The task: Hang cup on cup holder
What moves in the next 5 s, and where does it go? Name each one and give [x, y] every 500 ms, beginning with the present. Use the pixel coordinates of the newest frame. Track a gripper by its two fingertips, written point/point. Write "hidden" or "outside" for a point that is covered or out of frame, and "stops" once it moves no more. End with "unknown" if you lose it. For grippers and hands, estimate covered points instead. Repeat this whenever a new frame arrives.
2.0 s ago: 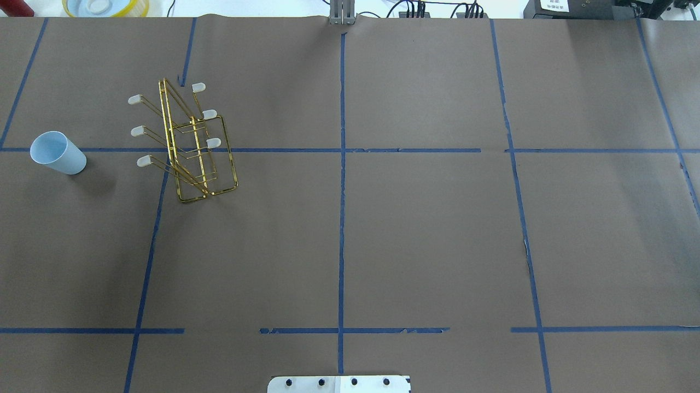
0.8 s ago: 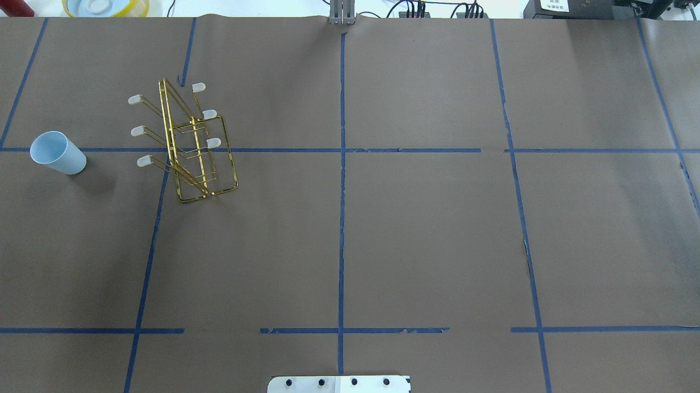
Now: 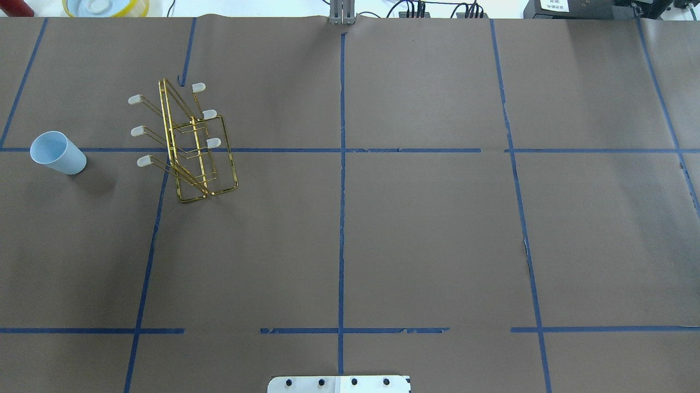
robot's left gripper: outside outside outside outside outside/[26, 114] [14, 141]/[57, 146] outside/[31, 150] outside/[28, 142] [4, 154]/[48, 152] [24, 162]/[66, 160] [38, 166]/[79, 165]

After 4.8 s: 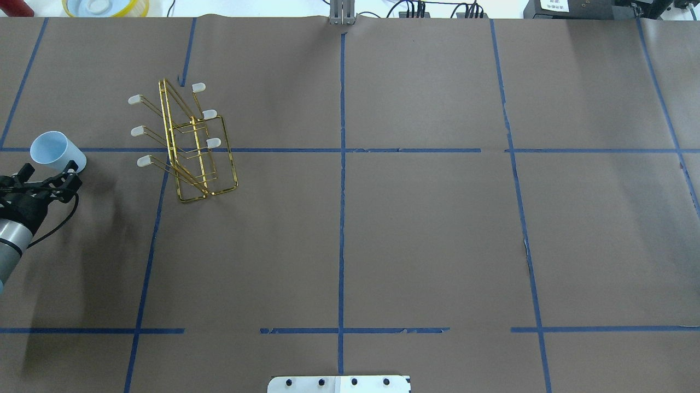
light blue cup: [58, 153] [58, 153] [58, 152] [58, 151] [58, 149] [60, 144] [62, 140] [57, 132] [41, 121] [21, 111] [36, 126]
robot's left gripper: [31, 164]/[73, 162] [38, 167]/[79, 166] [40, 157]/[80, 155] [49, 150]/[88, 147] [51, 149]/[89, 146] [57, 146]/[85, 144] [66, 140]/[94, 140] [56, 133]/[89, 141] [28, 114]/[66, 129] outside/[30, 113] outside/[6, 108]

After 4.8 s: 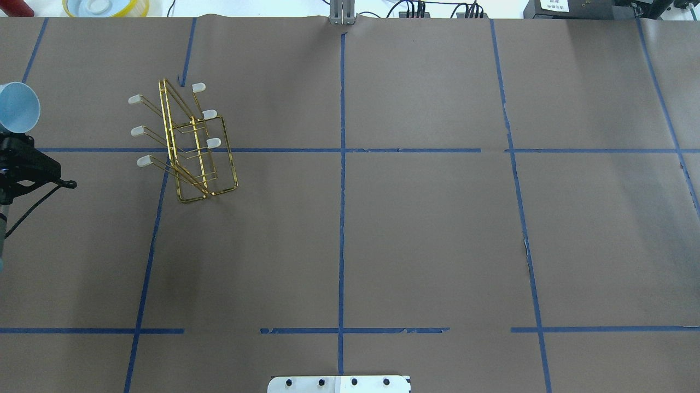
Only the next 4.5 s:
light blue cup: [13, 108] [63, 146] [112, 183] [138, 203] stops
robot's left gripper: outside/[14, 108] outside/[4, 113] outside/[7, 138] outside/[11, 143] outside/[1, 153] outside/[34, 170] outside/[21, 174] outside outside outside

